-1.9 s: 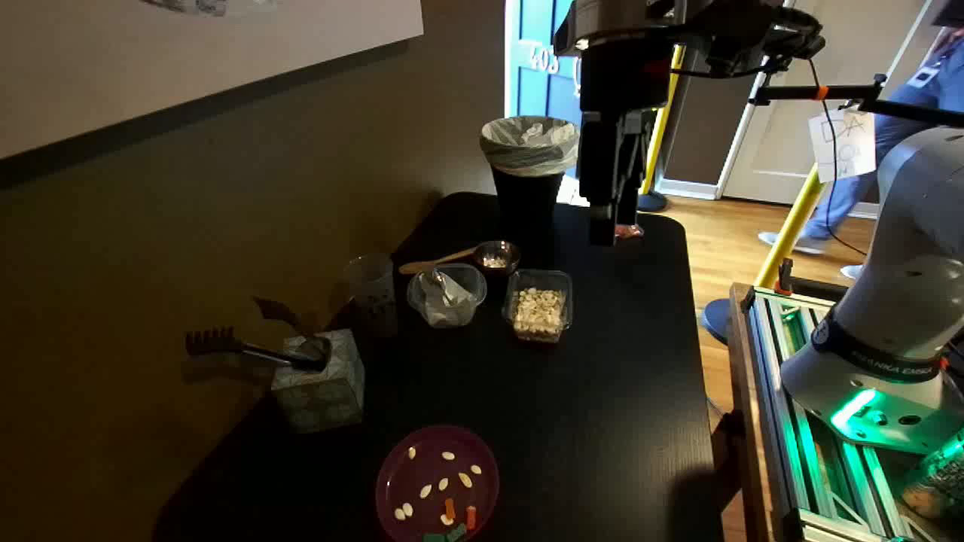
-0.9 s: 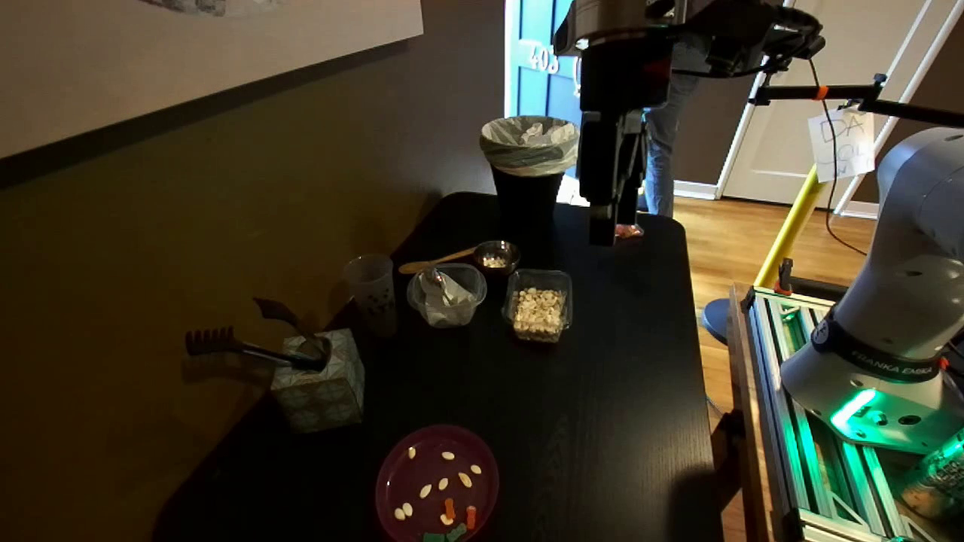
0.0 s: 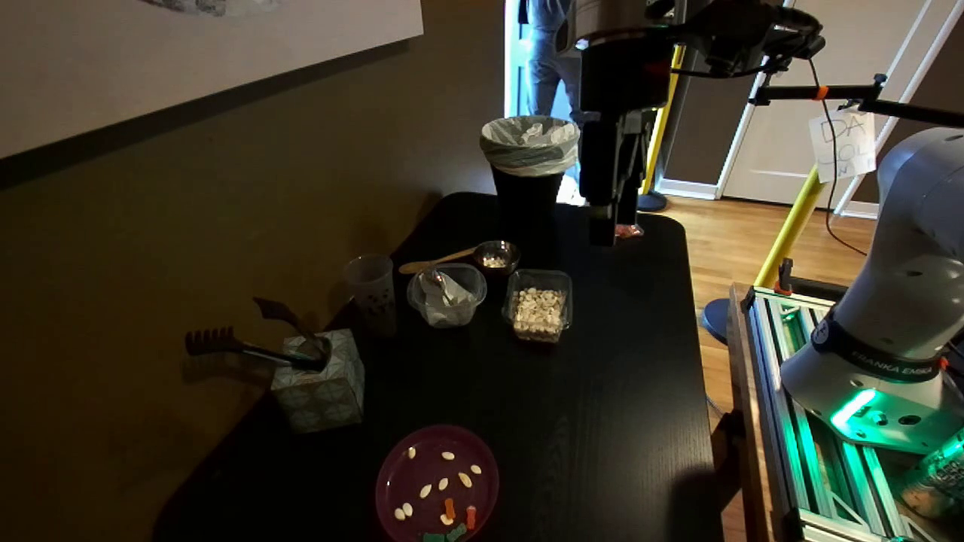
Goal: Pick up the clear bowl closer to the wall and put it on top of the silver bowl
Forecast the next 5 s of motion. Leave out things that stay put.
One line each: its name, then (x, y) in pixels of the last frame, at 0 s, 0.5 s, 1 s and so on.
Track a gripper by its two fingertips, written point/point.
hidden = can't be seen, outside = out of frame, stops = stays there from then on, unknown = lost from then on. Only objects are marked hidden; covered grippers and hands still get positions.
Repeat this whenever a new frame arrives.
gripper: (623, 224)/(603, 243) (623, 224)/(603, 243) (623, 224)/(603, 243) (623, 224)/(603, 243) (623, 224)/(603, 243) (623, 224)/(603, 243) (623, 224)/(603, 243) (603, 219)/(577, 235) (515, 233)/(462, 250) (456, 261)/(397, 280) (475, 272)/(426, 296)

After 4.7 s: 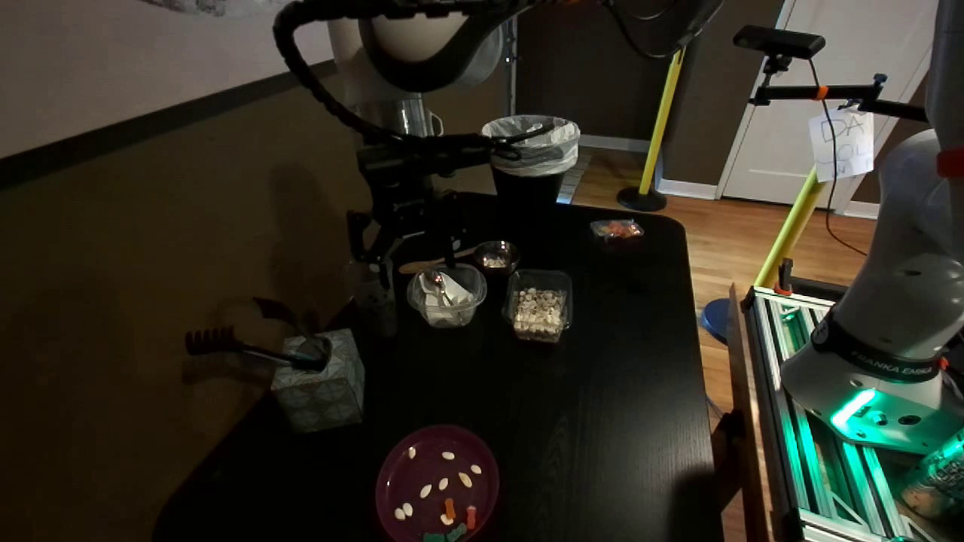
clear plastic bowl with white paper: (447, 295) (447, 295) (447, 295) (447, 295) (447, 295) (447, 295) (447, 295) (452, 294) (454, 282) (464, 253) (496, 235)
gripper: (450, 266)/(392, 284) (495, 262)/(454, 288) (504, 251)/(473, 274) (489, 269)/(474, 291) (462, 282)/(450, 307) (457, 287)/(444, 314) (453, 305)/(443, 322) (445, 309)/(443, 312) (435, 297)/(433, 298) (437, 255)/(436, 257) (472, 241)/(471, 242)

